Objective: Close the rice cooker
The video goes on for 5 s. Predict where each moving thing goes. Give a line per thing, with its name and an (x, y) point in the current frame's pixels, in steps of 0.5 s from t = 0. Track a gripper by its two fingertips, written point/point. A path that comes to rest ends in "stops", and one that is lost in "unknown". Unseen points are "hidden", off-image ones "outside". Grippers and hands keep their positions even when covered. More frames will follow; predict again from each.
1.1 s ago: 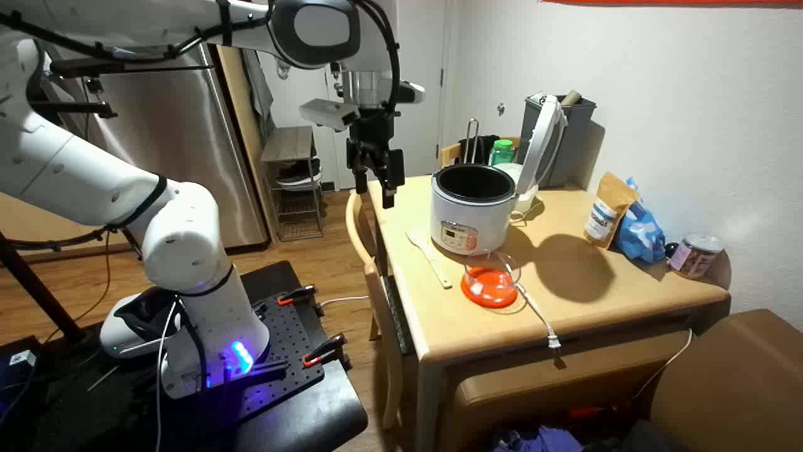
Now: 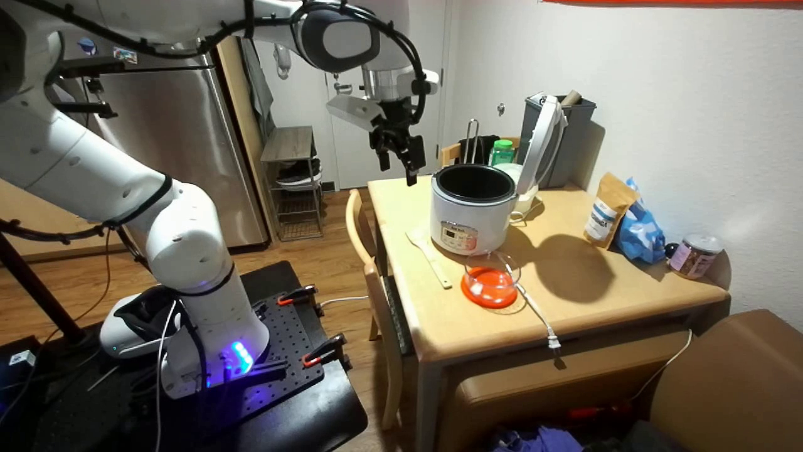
gripper: (412, 184)/(387, 170) (431, 163)/(406, 151) (438, 159)/(413, 146) (461, 140)/(436, 128) (496, 108)/(471, 99) (502, 103)/(477, 92) (521, 112)/(498, 99) (531, 158)/(513, 138) (539, 174)/(529, 157) (537, 163)/(532, 156) (536, 162)/(531, 154)

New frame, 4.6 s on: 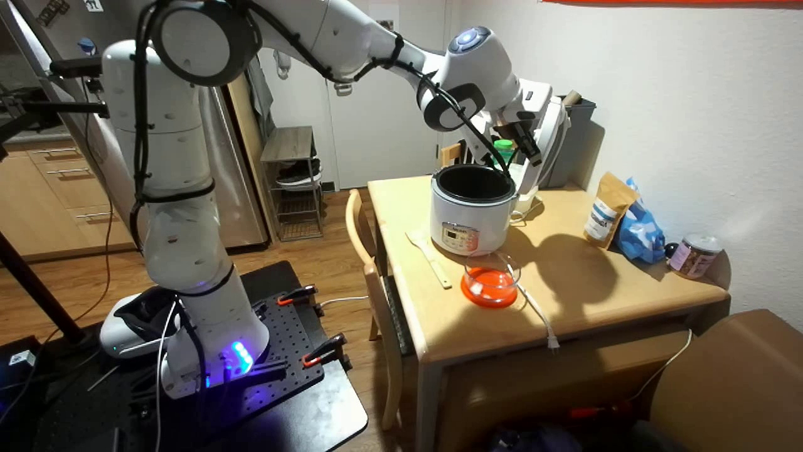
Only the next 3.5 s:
white rice cooker lid: (543, 144) (538, 143) (533, 143) (526, 144) (509, 153) (501, 162) (496, 166) (481, 181)
gripper: (537, 163)/(532, 156) (536, 161)/(530, 154) (529, 157)/(523, 151) (520, 159)/(514, 153) (494, 170)/(488, 163) (477, 179)/(472, 173) (470, 177)/(466, 172) (454, 171)/(454, 171)

